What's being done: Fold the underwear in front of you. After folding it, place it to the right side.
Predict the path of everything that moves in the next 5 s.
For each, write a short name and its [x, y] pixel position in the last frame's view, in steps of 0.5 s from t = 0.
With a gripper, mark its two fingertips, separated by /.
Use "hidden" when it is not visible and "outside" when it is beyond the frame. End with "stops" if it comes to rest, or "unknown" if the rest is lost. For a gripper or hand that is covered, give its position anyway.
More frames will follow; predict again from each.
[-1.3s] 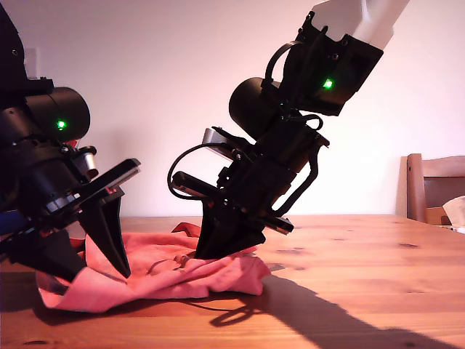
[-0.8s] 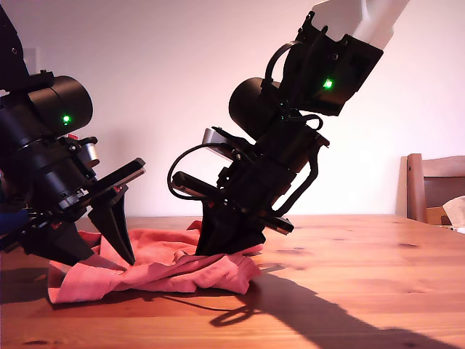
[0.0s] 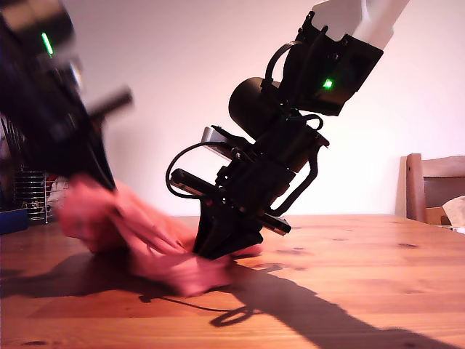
pink underwear: [149, 236] [124, 247] [98, 258] [73, 269] [73, 269] [74, 269] [114, 281] [138, 284] [153, 281] stops
robot's left gripper: [100, 184]/[101, 184] [13, 228]/[15, 228] outside outside [39, 200]/[48, 198] [84, 278]/[85, 278] [204, 288]/[205, 287] [249, 263]/[249, 263] [221, 225]/[221, 225] [160, 190]/[160, 190] [50, 232]/[50, 231]
robot's right gripper: [188, 267]/[189, 267] [180, 265]/[186, 267] [175, 269]/[181, 271] [173, 269]/[178, 271] [173, 269]/[177, 270] [231, 260]/[232, 260] [253, 193]/[254, 194] [275, 149]/[275, 150] [284, 163]/[285, 163] [323, 170]/[324, 171] [333, 181]/[334, 182]

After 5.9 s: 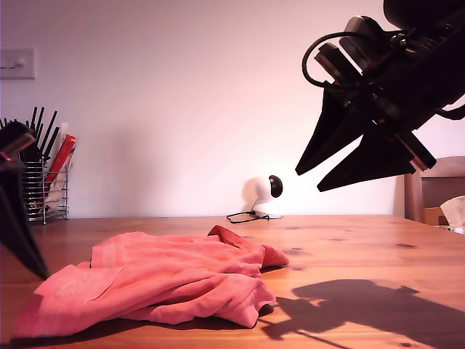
pink underwear: [153, 281] [156, 280] [169, 277] [169, 278] [174, 280] [182, 276] [191, 273] [198, 275] [206, 279] [197, 269] [173, 245]
robot's left gripper: outside/[45, 281] outside/[84, 291] [68, 330]/[122, 278] [80, 323]/[114, 293] [123, 307]/[127, 303] [143, 283]/[146, 279] [160, 256]/[162, 251] [147, 260]/[150, 254] [116, 268]/[120, 260] [127, 230]/[130, 222] [113, 212]/[116, 206]
robot's right gripper: [297, 174]/[316, 189] [295, 173]/[313, 187] [294, 172]/[312, 187] [290, 189]/[310, 206] [270, 242]/[301, 271] [254, 283]/[289, 314] [243, 298]/[274, 323] [284, 337]/[286, 338] [366, 293]/[368, 294] [315, 187]/[316, 188] [282, 202]/[283, 202]

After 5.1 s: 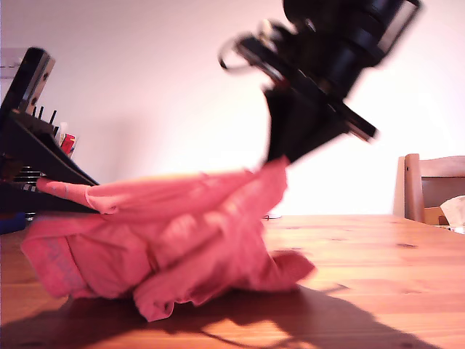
pink underwear: [169, 240] [144, 237] [141, 241] [143, 247] [143, 248] [151, 253] [184, 273] [239, 286] [268, 286] stops
robot's left gripper: [110, 210]/[112, 205] [104, 197]/[106, 193] [78, 199]/[87, 186] [75, 181]/[83, 171] [118, 224]/[118, 223] [99, 263]/[99, 263] [136, 287]/[136, 286] [266, 297]/[267, 296] [229, 280]/[229, 279] [209, 274]/[209, 274] [209, 274]/[209, 273]
robot's right gripper: [269, 181]/[270, 181] [240, 212]/[241, 212] [224, 221]/[225, 221] [227, 227]/[228, 227] [227, 238]/[228, 238] [231, 240]/[232, 240] [258, 222]/[259, 222] [321, 222]/[322, 222] [329, 212]/[339, 212] [345, 218]/[371, 226] [361, 256]/[391, 265]

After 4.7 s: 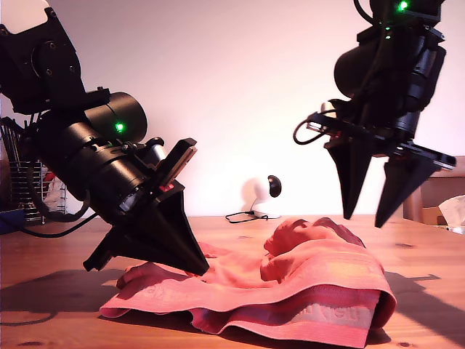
pink underwear: [265, 284] [265, 284] [266, 290] [268, 292] [261, 291] [256, 291] [288, 291] [312, 283] [293, 272] [243, 274] [216, 273]
robot's left gripper: [209, 274]/[209, 273] [208, 275]/[209, 274] [207, 276]/[208, 276] [207, 276]/[208, 275] [209, 273]/[209, 273] [193, 275]/[193, 275] [186, 285]/[186, 285] [219, 292]/[219, 292] [224, 287]/[225, 287] [224, 287]/[224, 287] [219, 263]/[219, 262]
robot's right gripper: [350, 221]/[378, 229] [344, 260]/[373, 270] [353, 288]/[384, 299] [381, 293]/[420, 302] [361, 292]/[399, 300] [361, 298]/[376, 300] [402, 298]/[404, 298] [403, 239]/[405, 239] [320, 199]/[322, 199] [235, 189]/[237, 190] [228, 188]/[230, 189]

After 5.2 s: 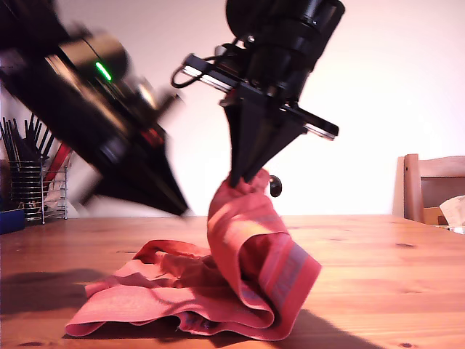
pink underwear: [214, 273] [216, 273] [220, 274] [272, 268] [322, 252] [305, 252] [271, 250] [254, 250] [247, 252] [238, 257] [228, 264]
robot's left gripper: [194, 221]/[194, 221] [131, 270]/[131, 270] [139, 296]/[139, 296] [197, 299]/[197, 299] [262, 288]/[262, 288] [239, 286]/[240, 286] [226, 296]/[226, 296] [226, 288]/[226, 288] [198, 264]/[198, 263] [101, 199]/[101, 199] [51, 157]/[51, 156]
robot's right gripper: [232, 187]/[234, 188] [236, 188]/[238, 188] [252, 191]/[255, 192] [305, 183]/[307, 184] [333, 151]/[335, 152] [299, 147]/[301, 148] [246, 138]/[248, 139] [224, 142]/[226, 143] [223, 142]/[225, 143] [214, 164]/[216, 165] [164, 228]/[167, 229]

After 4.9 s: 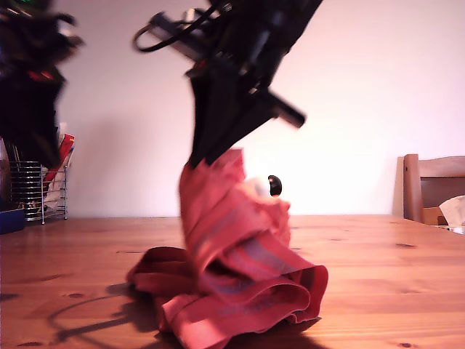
pink underwear: [229, 262] [221, 272] [217, 278] [217, 278] [217, 278] [217, 278] [217, 280] [217, 278] [192, 269] [160, 256] [154, 255]
robot's left gripper: [51, 158]/[51, 158] [72, 142]/[73, 142] [91, 130]/[91, 130] [180, 145]/[180, 145] [219, 207]/[223, 203] [220, 234]/[231, 228] [230, 253]/[245, 246] [234, 251]/[235, 251] [190, 214]/[191, 214] [149, 214]/[150, 214] [140, 216]/[141, 216]
robot's right gripper: [171, 206]/[174, 207] [105, 243]/[138, 254] [133, 164]/[165, 179] [244, 172]/[267, 183] [267, 168]/[287, 177] [263, 166]/[282, 176] [262, 166]/[282, 176] [263, 166]/[283, 176] [264, 168]/[284, 178] [228, 160]/[245, 172] [205, 216]/[206, 217]

